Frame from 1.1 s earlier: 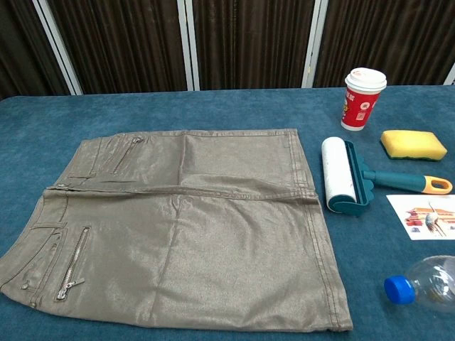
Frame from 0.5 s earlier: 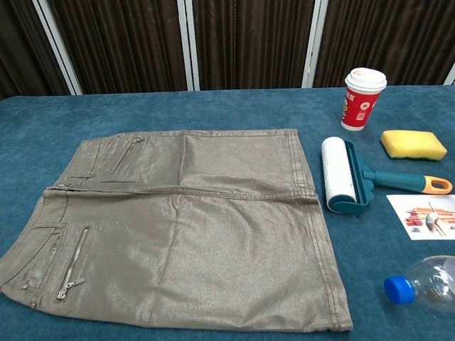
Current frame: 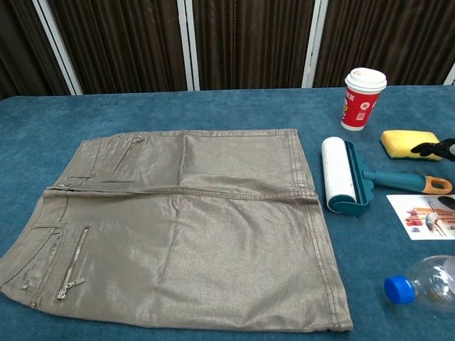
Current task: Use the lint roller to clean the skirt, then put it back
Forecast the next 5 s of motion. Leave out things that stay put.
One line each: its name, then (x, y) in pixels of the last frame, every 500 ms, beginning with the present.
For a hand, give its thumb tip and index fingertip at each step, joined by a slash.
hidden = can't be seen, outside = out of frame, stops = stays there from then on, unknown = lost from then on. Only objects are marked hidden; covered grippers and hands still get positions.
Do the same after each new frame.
teal lint roller: (365, 178) (365, 178) (363, 174) (353, 156) (303, 144) (210, 193) (216, 209) (289, 175) (271, 188) (200, 246) (224, 230)
five-fingered robot hand: (439, 199)/(412, 151) (413, 197)/(387, 160) (399, 185)/(377, 159) (392, 160)/(373, 142) (343, 140)/(321, 124) (253, 170)/(230, 157) (252, 176)/(229, 167) (321, 146)/(300, 139) (302, 157)/(279, 149) (231, 208)/(206, 199) (254, 196)/(230, 187)

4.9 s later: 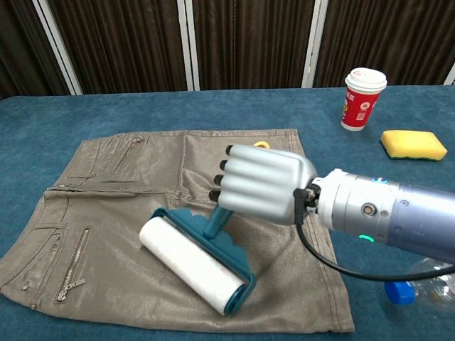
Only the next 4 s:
teal lint roller: (207, 242) (292, 183) (277, 199) (205, 254) (264, 205) (340, 175) (367, 169) (358, 176) (358, 176)
five-fingered robot hand: (237, 206)/(213, 197) (322, 155)/(300, 147) (308, 168)/(285, 160) (236, 217)/(210, 205) (294, 175)/(270, 165) (377, 154)/(353, 144) (428, 165)/(387, 133) (448, 188)/(382, 128) outside

